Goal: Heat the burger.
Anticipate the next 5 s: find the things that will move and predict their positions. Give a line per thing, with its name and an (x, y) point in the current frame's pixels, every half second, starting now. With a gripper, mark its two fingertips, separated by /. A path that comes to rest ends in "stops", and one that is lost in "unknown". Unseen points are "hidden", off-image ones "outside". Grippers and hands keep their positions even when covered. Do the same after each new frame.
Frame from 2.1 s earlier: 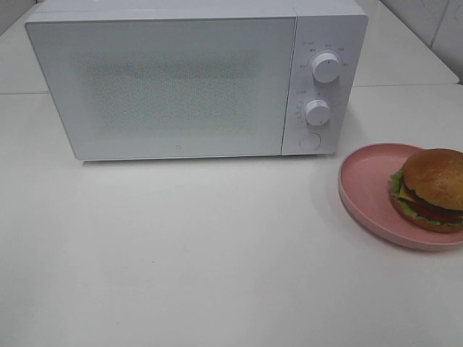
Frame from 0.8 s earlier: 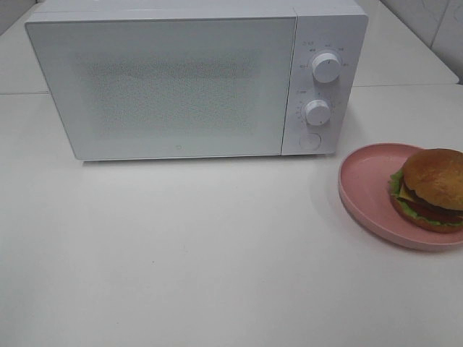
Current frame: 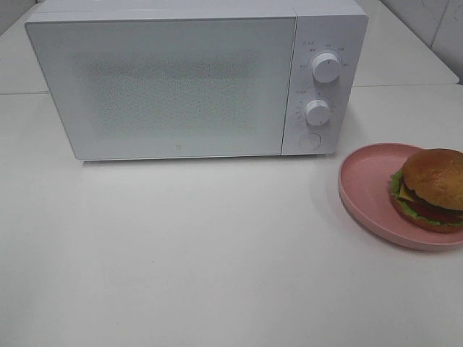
right gripper: outside outside outside outside outside outside (380, 93)/(383, 89) (294, 137)/(297, 132) (280, 140)/(283, 135) (284, 142)/(286, 137) (297, 138)/(299, 133)

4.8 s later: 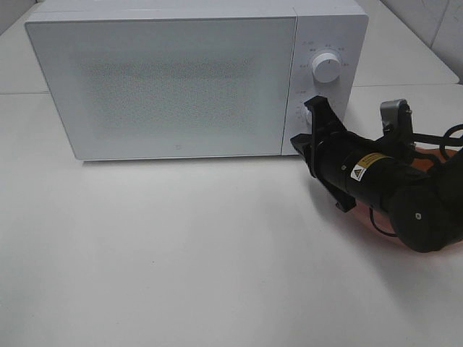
white microwave door: (166, 88) (166, 88) (166, 88) (167, 90) (167, 92) (167, 95) (128, 141) (102, 167) (95, 172) stops
right gripper: (292, 142)/(294, 137) (303, 133)/(305, 128) (305, 137)/(307, 132) (304, 140)/(305, 135) (305, 140)/(306, 136) (306, 141)/(307, 137) (293, 131)/(295, 126) (263, 120)/(266, 116) (234, 126)/(236, 120) (227, 142)/(228, 135) (236, 149)/(237, 143)

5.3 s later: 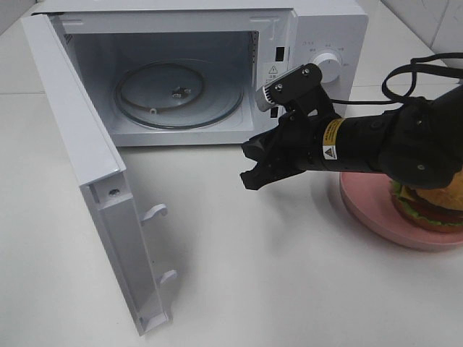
pink plate: (411, 197) (411, 197) (411, 197) (411, 197) (411, 197) (412, 196) (414, 196) (403, 198) (392, 200) (348, 198) (282, 193)
burger: (434, 190) (434, 190) (434, 190) (434, 190) (434, 190) (434, 190) (435, 189) (430, 188) (425, 188) (379, 179) (305, 166)
right gripper: (243, 150)/(245, 145) (295, 153)/(299, 148) (326, 185)/(360, 172) (327, 200)/(378, 181) (330, 216)/(378, 198) (334, 224)/(371, 206) (351, 217)/(360, 208) (348, 217)/(356, 208) (344, 216)/(352, 207) (324, 219)/(331, 209) (294, 224)/(300, 213)

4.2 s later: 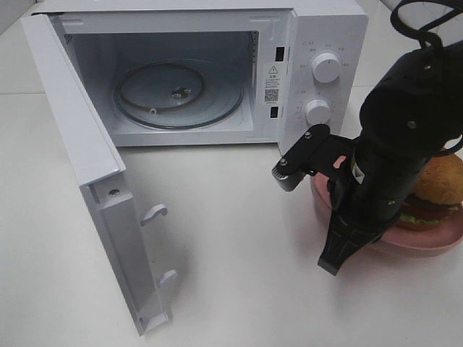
pink plate: (388, 201) (321, 196) (255, 191) (213, 181) (198, 154) (186, 137) (162, 122) (167, 101) (179, 96) (189, 95) (188, 96)
burger: (422, 187) (349, 174) (276, 160) (231, 145) (216, 120) (205, 107) (182, 93) (185, 76) (200, 76) (213, 80) (213, 80)
right gripper: (343, 215)/(350, 207) (312, 221)/(319, 211) (281, 226)/(287, 215) (258, 221)/(263, 209) (240, 191)/(246, 179) (227, 168)/(233, 157) (204, 147)/(209, 138) (192, 136)/(198, 126) (188, 132)/(195, 122) (185, 129)/(195, 119) (181, 125)/(206, 113)

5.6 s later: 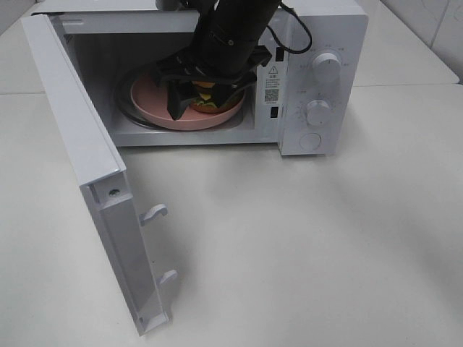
right gripper: (175, 120)/(220, 107) (214, 144)/(259, 128) (289, 129)/(337, 106) (426, 123)/(462, 101) outside outside outside outside outside outside outside

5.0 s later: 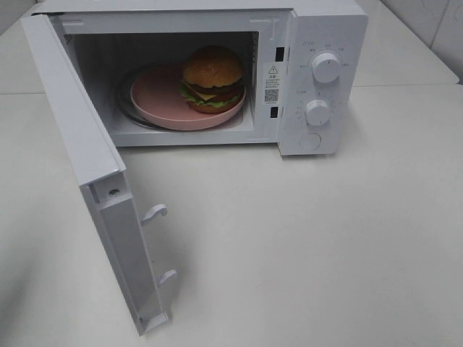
white microwave door: (95, 172) (95, 172) (118, 151) (147, 124) (166, 102) (166, 95) (166, 89) stops
left gripper: outside outside outside outside (139, 100)/(136, 94) (181, 106)/(177, 101) (215, 111)/(211, 108) (220, 113)/(215, 110) (188, 101)/(183, 99) outside outside

